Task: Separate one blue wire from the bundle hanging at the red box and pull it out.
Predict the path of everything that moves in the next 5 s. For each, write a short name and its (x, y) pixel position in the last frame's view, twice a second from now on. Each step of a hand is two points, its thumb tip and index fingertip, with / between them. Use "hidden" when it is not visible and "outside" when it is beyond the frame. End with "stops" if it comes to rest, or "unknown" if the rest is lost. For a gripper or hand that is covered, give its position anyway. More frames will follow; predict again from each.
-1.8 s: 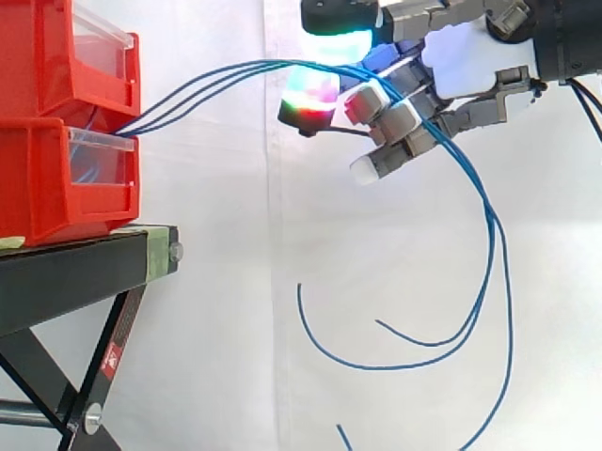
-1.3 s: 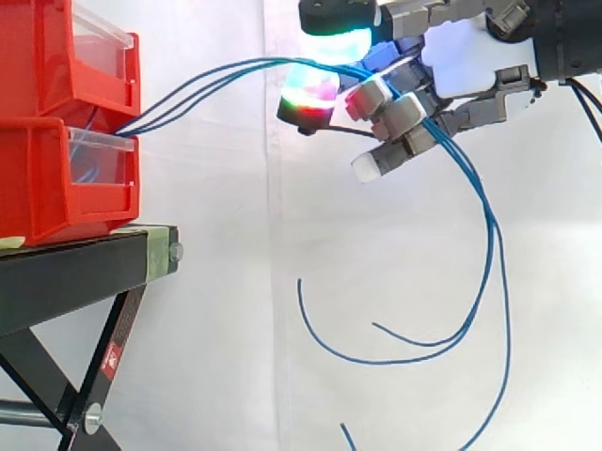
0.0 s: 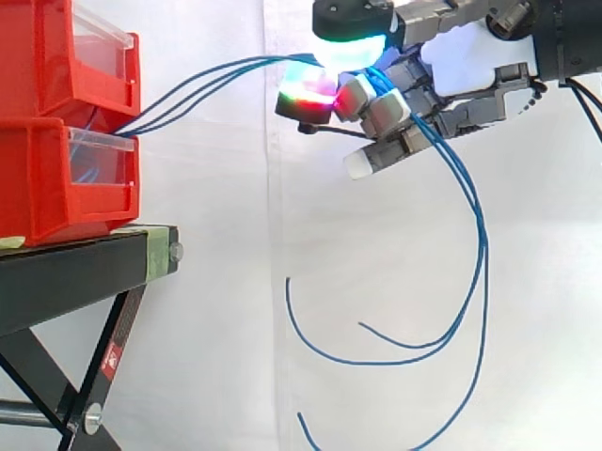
long blue wire: (454, 161) (457, 159) (458, 158) (456, 160) (453, 161) (450, 162) (448, 162) (446, 163) (446, 163) (443, 165) (445, 169)
blue wire with tape tag: (443, 153) (445, 153) (446, 152) (444, 154) (441, 155) (438, 156) (435, 157) (434, 159) stops
short blue wire: (412, 117) (414, 116) (414, 116) (412, 118) (409, 121) (406, 124) (403, 127) stops
five-fingered robot hand: (326, 56)/(310, 73) (322, 47)/(311, 73) (318, 40)/(312, 72) (319, 45)/(312, 73) (320, 46)/(309, 74) (321, 45)/(306, 75) (323, 45)/(303, 76) (323, 45)/(303, 76) (322, 48)/(304, 76) (321, 57)/(305, 79) (324, 62)/(308, 82)

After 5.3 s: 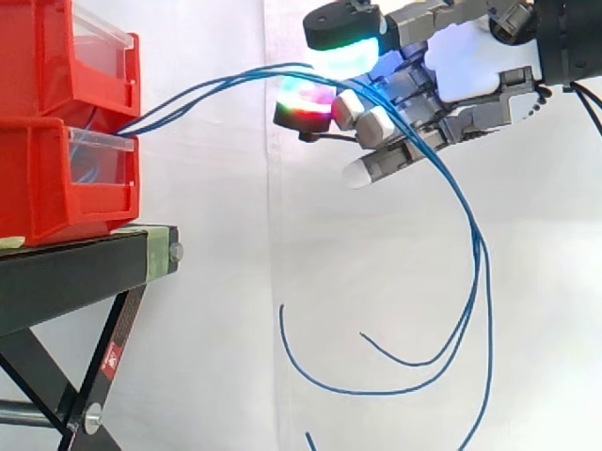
long blue wire: (446, 172) (446, 172) (448, 170) (445, 170) (455, 167) (464, 160) (473, 155) (476, 154) (481, 151) (470, 157) (435, 171)
blue wire with tape tag: (437, 163) (437, 163) (435, 161) (423, 172) (432, 171) (443, 163) (449, 160) (452, 158) (455, 160) (389, 200) (238, 276)
short blue wire: (406, 131) (405, 130) (402, 128) (393, 139) (401, 137) (411, 129) (415, 124) (418, 121) (430, 114) (426, 110) (393, 115)
five-fingered robot hand: (325, 65)/(309, 84) (326, 67)/(309, 84) (328, 69)/(309, 85) (331, 75)/(304, 84) (326, 56)/(302, 83) (323, 42)/(307, 78) (322, 42)/(310, 75) (321, 40)/(313, 72) (321, 38)/(315, 68) (321, 34)/(313, 63) (321, 29)/(310, 56)

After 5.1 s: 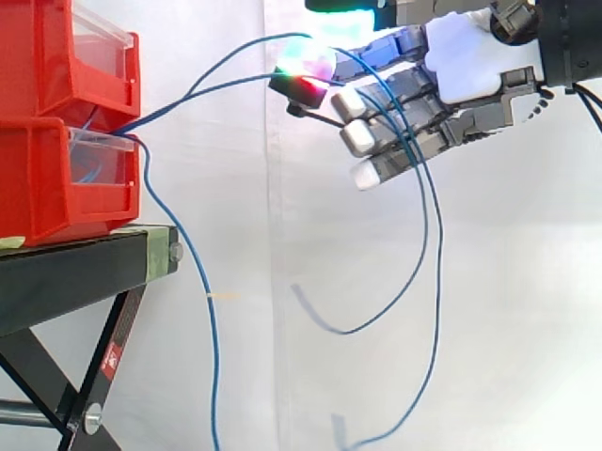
long blue wire: (428, 174) (450, 176) (430, 193) (406, 206) (383, 218) (382, 246) (384, 260) (374, 238) stops
blue wire with tape tag: (208, 291) (197, 293) (211, 289) (201, 290) (190, 290) (179, 291) (169, 291) (165, 291) stops
short blue wire: (387, 116) (242, 270) (266, 264) (249, 268) (232, 273) (230, 274) (228, 274) stops
five-fingered robot hand: (321, 28)/(309, 54) (319, 26)/(308, 54) (320, 43)/(309, 69) (350, 121)/(338, 140) (379, 198)/(366, 212) (403, 252)/(391, 264) (413, 269)/(398, 281) (398, 248)/(381, 257) stops

